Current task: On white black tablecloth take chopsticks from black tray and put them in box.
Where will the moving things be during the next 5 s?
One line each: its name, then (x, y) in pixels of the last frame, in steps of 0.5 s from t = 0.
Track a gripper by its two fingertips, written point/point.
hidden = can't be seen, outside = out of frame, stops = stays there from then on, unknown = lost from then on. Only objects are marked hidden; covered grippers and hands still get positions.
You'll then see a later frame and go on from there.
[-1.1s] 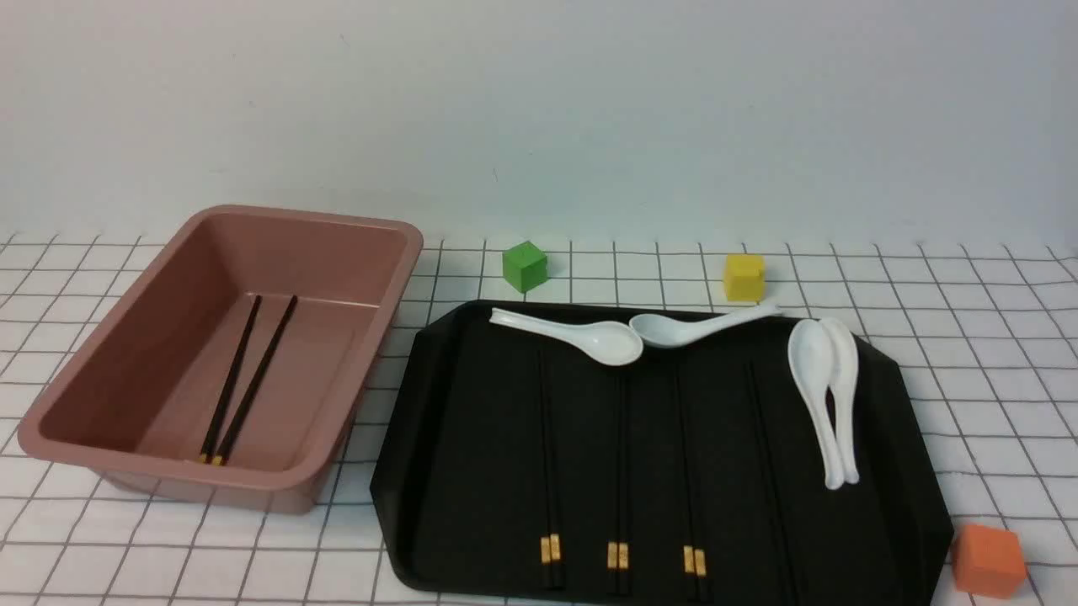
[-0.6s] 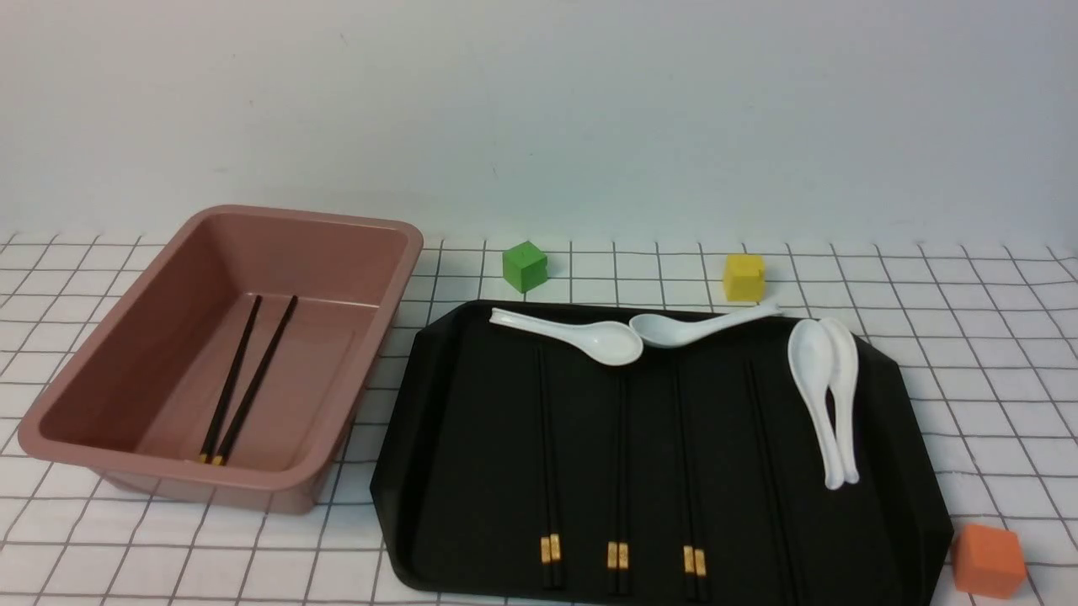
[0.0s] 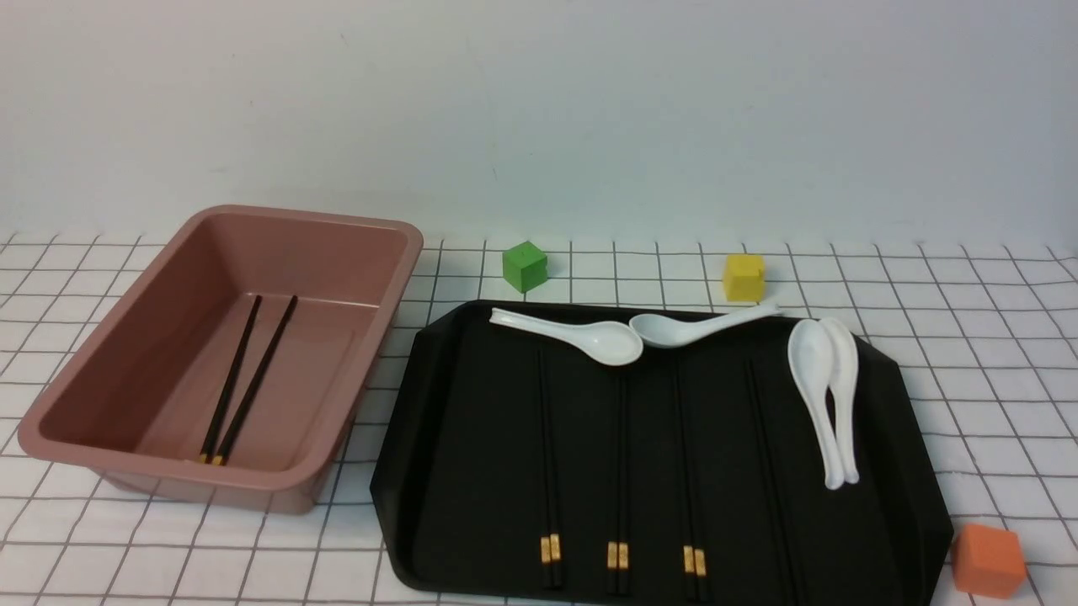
black chopstick with gold band: (544, 465) (544, 465) (544, 465) (544, 465) (544, 465) (544, 465) (538, 461) (428, 397) (240, 304) (274, 368) (283, 385)
black chopstick with gold band: (552, 465) (552, 465) (552, 465) (552, 465) (552, 465) (552, 465) (547, 461) (437, 397) (254, 305) (297, 371) (308, 389)
robot's left gripper: outside outside (46, 556)/(43, 553) outside (470, 516)/(503, 510) (523, 493)/(575, 492) (527, 516)/(558, 516) (479, 400)/(499, 398) (240, 329)/(260, 327) (231, 364)/(249, 363) (107, 420)/(107, 420)

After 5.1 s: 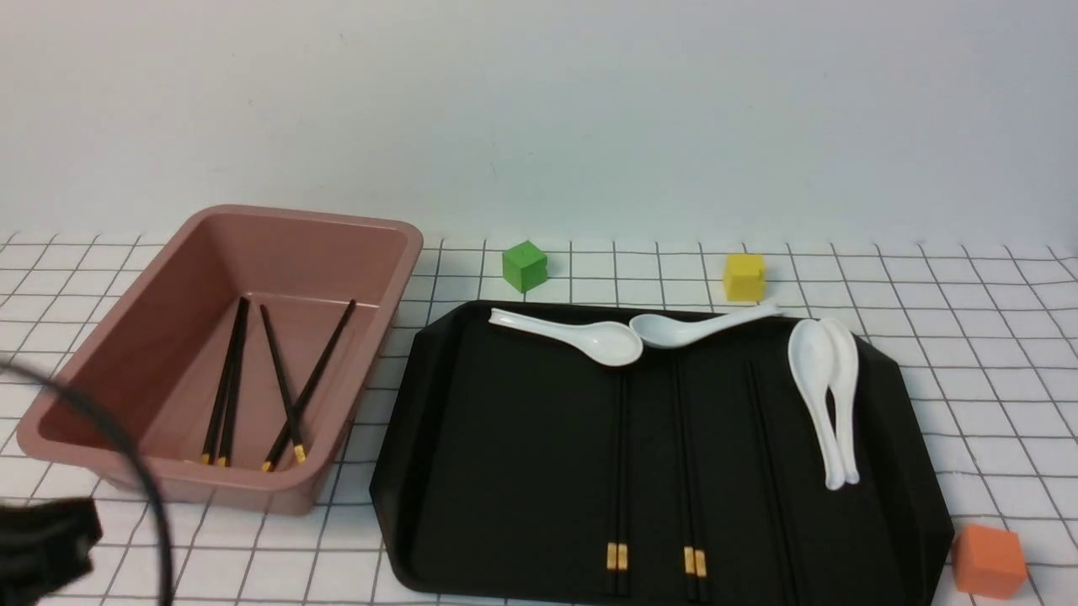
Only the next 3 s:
robot's left gripper: (80, 512)/(80, 512) outside outside outside outside outside outside

